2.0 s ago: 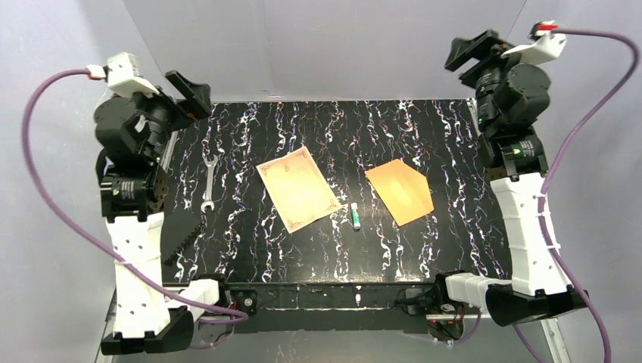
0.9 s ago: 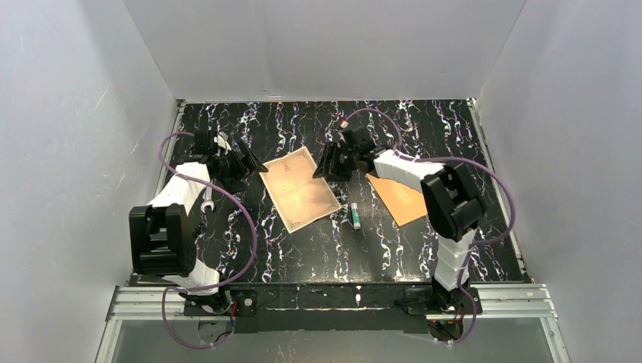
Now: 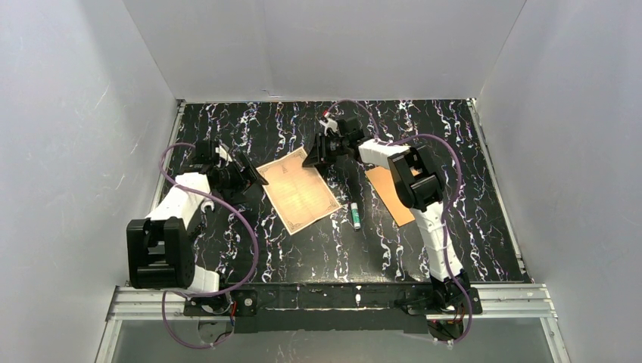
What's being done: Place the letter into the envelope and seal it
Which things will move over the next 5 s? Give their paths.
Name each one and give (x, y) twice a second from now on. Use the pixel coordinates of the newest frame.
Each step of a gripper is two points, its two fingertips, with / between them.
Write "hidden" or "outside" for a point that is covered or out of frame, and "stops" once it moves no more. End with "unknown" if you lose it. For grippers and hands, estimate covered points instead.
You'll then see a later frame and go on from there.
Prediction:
cream letter sheet: (298, 191) (299, 167) (308, 94) (311, 72) (310, 64) (311, 58) (304, 67) (305, 79) (304, 83) (297, 93) (295, 117)
robot's left gripper: (249, 198)/(266, 183) (244, 176)/(263, 159) (255, 131)/(269, 119) (278, 103)/(284, 91) (289, 94)/(290, 80) (290, 84)/(290, 84) (282, 87)/(282, 87) (283, 99)/(283, 99) (283, 99)/(283, 99) (284, 83)/(284, 82) (290, 105)/(290, 104)
robot's right gripper: (303, 164)/(307, 165) (309, 137)/(309, 137) (326, 67)/(326, 67) (337, 41)/(337, 41) (342, 26)/(342, 26) (344, 23)/(344, 23) (354, 23)/(348, 36) (349, 32)/(354, 42) (343, 43)/(343, 43) (352, 83)/(352, 60) (321, 86)/(330, 72)

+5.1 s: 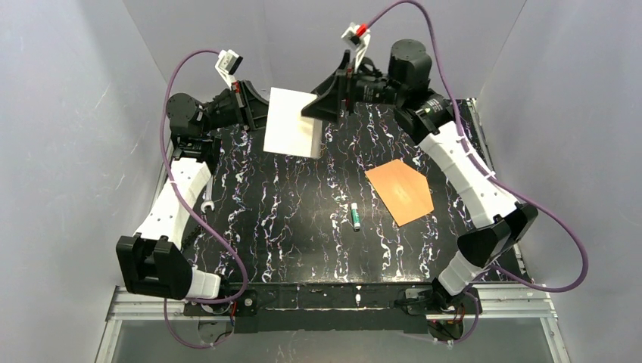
cream letter sheet: (294, 123) (290, 138) (287, 152) (296, 156) (297, 159) (308, 144) (346, 107) (326, 130) (308, 137) (305, 142) (302, 145)
robot's left gripper: (292, 115)/(292, 115) (288, 141)/(288, 141) (287, 144)/(286, 144) (286, 144)/(286, 144) (286, 143)/(285, 143) (268, 128)/(265, 139) (227, 112)/(235, 108) (277, 123)/(287, 130) (291, 130)/(295, 141) (294, 137)/(294, 147) (296, 139)/(296, 142)
robot's right gripper: (303, 109)/(311, 92) (309, 135)/(309, 112) (309, 157)/(303, 135) (314, 158)/(311, 149) (315, 156)/(313, 152) (312, 134)/(312, 134) (350, 92)/(350, 92) (319, 117)/(319, 117) (303, 117)/(303, 117) (299, 121)/(299, 121) (296, 126)/(296, 126)

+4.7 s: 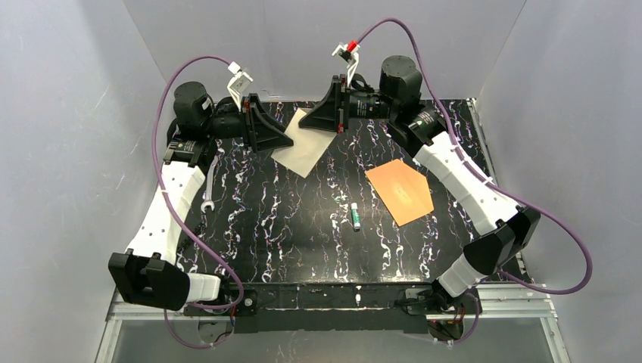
cream letter sheet: (305, 142) (299, 147) (300, 138) (297, 115) (291, 117) (290, 134) (291, 137) (291, 135) (291, 133) (290, 137) (290, 142)
orange envelope: (401, 192) (401, 192) (401, 192) (401, 192) (401, 192) (401, 192) (398, 190) (389, 187) (364, 168) (329, 178) (313, 190)
robot's left gripper: (294, 135)/(294, 141) (295, 144)/(295, 146) (295, 145)/(295, 145) (295, 114)/(295, 114) (287, 123)/(287, 123) (287, 140)/(288, 140) (289, 140)/(289, 140) (289, 140)/(289, 140) (289, 138)/(289, 138) (287, 138)/(288, 138) (288, 149)/(288, 149)
robot's right gripper: (298, 123)/(298, 123) (294, 125)/(294, 125) (291, 111)/(300, 104) (331, 76)/(344, 74) (385, 115)/(406, 126) (423, 177)/(440, 186) (421, 186)/(432, 192) (415, 185)/(415, 185) (404, 160)/(404, 160) (336, 177)/(336, 177) (329, 187)/(341, 196)

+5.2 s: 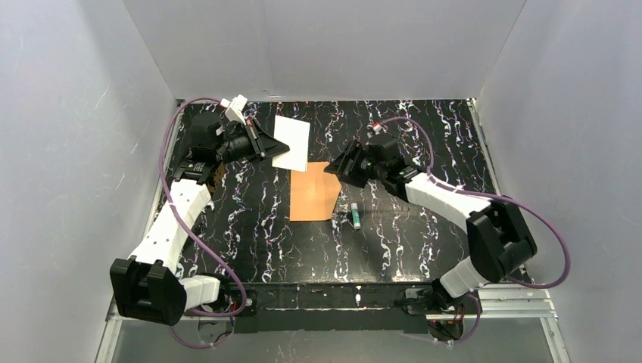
cream letter sheet: (291, 143) (294, 124) (297, 121) (298, 126) (330, 154) (334, 181) (330, 187) (326, 188) (324, 189) stops
robot's left gripper: (289, 147)/(289, 147) (292, 128)/(292, 128) (295, 124)/(295, 124) (294, 125)/(296, 121) (280, 169)/(290, 163) (281, 196)/(290, 189) (288, 207)/(293, 203) (293, 206)/(297, 202) (292, 206)/(299, 201) (285, 204)/(296, 196) (296, 191)/(302, 187)
robot's right gripper: (325, 169)/(338, 178) (312, 137)/(318, 142) (308, 118)/(308, 121) (307, 123)/(307, 123) (336, 154)/(336, 154) (339, 180)/(339, 180) (338, 186)/(338, 186) (331, 191)/(331, 191) (323, 192)/(323, 192) (323, 186)/(329, 187) (327, 190)/(327, 190)

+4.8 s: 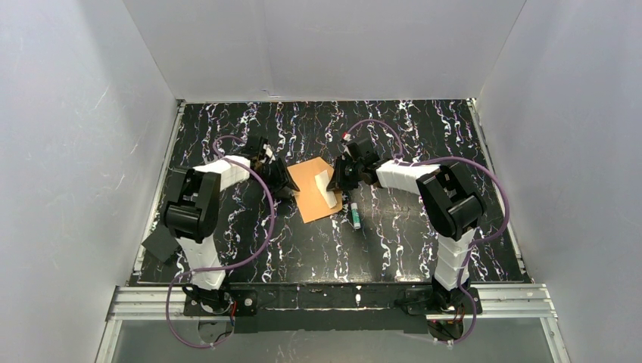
robot's left gripper: (290, 196)/(298, 190) (297, 191)/(301, 188) (297, 191)/(301, 188) (299, 193)/(303, 190) (300, 191)/(302, 189) (310, 191)/(311, 190) (307, 197)/(308, 197) (303, 190)/(310, 185) (295, 195)/(303, 190) stops
robot's right gripper: (328, 188)/(328, 188) (324, 190)/(324, 190) (323, 188)/(323, 188) (320, 174)/(331, 177) (324, 180)/(336, 185) (319, 179)/(329, 185) (328, 185)/(335, 187) (328, 187)/(331, 188) (326, 187)/(327, 188) (324, 185)/(324, 185) (319, 181)/(321, 182)

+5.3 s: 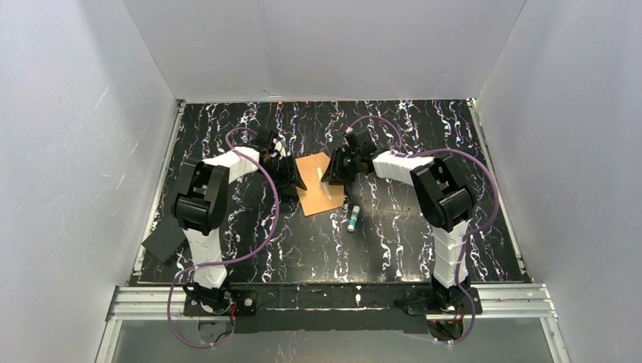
green and white glue stick: (353, 219) (353, 219) (353, 219) (353, 219) (353, 219) (353, 219) (352, 218) (343, 201) (323, 163) (313, 147) (314, 143)
robot's left gripper: (295, 194)/(305, 189) (292, 180)/(301, 175) (294, 181)/(301, 178) (297, 181)/(301, 178) (283, 174)/(295, 168) (218, 153)/(248, 143) (211, 162)/(241, 153) (241, 170)/(267, 164) (299, 166)/(313, 161) (317, 162)/(319, 161) (322, 154)/(323, 154)
robot's right gripper: (322, 179)/(329, 182) (319, 166)/(323, 167) (321, 173)/(323, 173) (321, 172)/(322, 172) (324, 160)/(336, 163) (349, 203)/(369, 206) (350, 207)/(361, 210) (349, 203)/(354, 204) (320, 146)/(324, 148) (310, 139)/(313, 141) (315, 127)/(317, 128)

